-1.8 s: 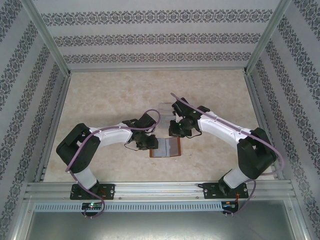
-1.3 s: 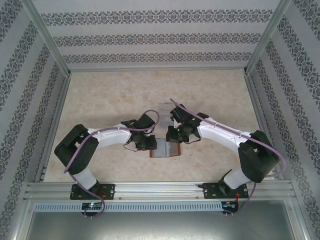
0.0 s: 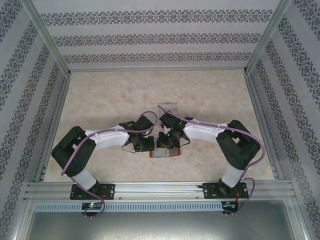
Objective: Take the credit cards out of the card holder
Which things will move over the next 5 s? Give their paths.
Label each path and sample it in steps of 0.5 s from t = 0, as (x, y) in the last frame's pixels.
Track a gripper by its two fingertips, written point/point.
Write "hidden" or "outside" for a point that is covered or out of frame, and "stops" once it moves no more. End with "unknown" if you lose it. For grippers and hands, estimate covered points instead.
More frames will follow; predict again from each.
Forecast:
robot's right gripper: (158, 148)/(160, 149) (158, 148)/(162, 149) (159, 148)/(167, 149) (160, 148)/(170, 149) (164, 148)/(172, 148) (167, 147)/(173, 147) (172, 148)/(176, 149) (175, 149)/(179, 149) (178, 148)/(182, 148) (178, 147)/(182, 147) (170, 147)/(174, 147)

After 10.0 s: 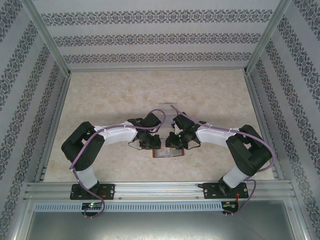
white card with pink pattern: (164, 148) (164, 148) (164, 148) (166, 147) (168, 146) (170, 146) (173, 147) (174, 147) (173, 147) (172, 146) (173, 144)
robot's right gripper: (166, 147)/(168, 148) (166, 146)/(168, 147) (166, 146)/(168, 147) (167, 146)/(168, 146) (169, 145)/(170, 145) (174, 144)/(175, 144) (177, 145)/(177, 145) (177, 145)/(178, 145) (175, 146)/(177, 146) (174, 145)/(174, 145) (174, 143)/(175, 143)

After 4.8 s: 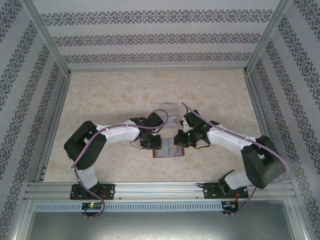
white card with pink pattern: (172, 145) (174, 141) (174, 139) hidden hidden hidden hidden hidden (170, 115) stops
robot's right gripper: (174, 144)/(174, 145) (175, 142)/(175, 142) (177, 134)/(178, 134) (182, 130)/(182, 130) (181, 117)/(181, 117) (174, 110)/(174, 110) (170, 107)/(170, 107) (170, 112)/(169, 112) (169, 115)/(169, 115) (169, 116)/(168, 114) (170, 112)/(170, 110)

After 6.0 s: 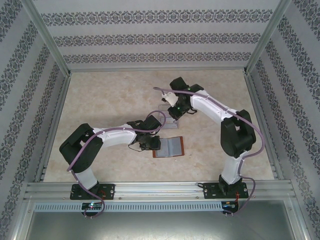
robot's left gripper: (156, 148)/(159, 148) (156, 148)/(159, 148) (155, 149)/(157, 149) (151, 148)/(154, 148) stops
robot's right gripper: (172, 116)/(172, 115) (171, 129)/(173, 128) (170, 139)/(172, 139) (162, 147)/(164, 147) (158, 148)/(159, 148) (157, 149)/(160, 149) (160, 149)/(164, 150) (161, 150)/(168, 150) (162, 148)/(169, 149) (158, 148)/(163, 149) (159, 149)/(165, 149)

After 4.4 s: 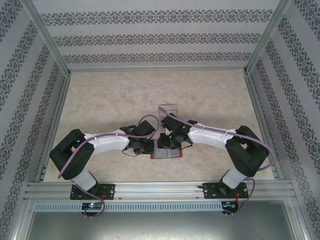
robot's left gripper: (151, 150)/(152, 150) (151, 150)/(152, 150) (153, 149)/(155, 149) (153, 147)/(156, 146) (154, 148)/(156, 148) (154, 148)/(157, 148) (153, 149)/(155, 148) (152, 148)/(154, 148) (152, 148)/(154, 148) (152, 147)/(154, 147) (154, 142)/(156, 142)
robot's right gripper: (159, 147)/(162, 148) (158, 149)/(165, 149) (159, 149)/(166, 149) (161, 149)/(166, 149) (161, 149)/(167, 149) (161, 149)/(170, 150) (163, 149)/(171, 150) (162, 147)/(165, 147) stops

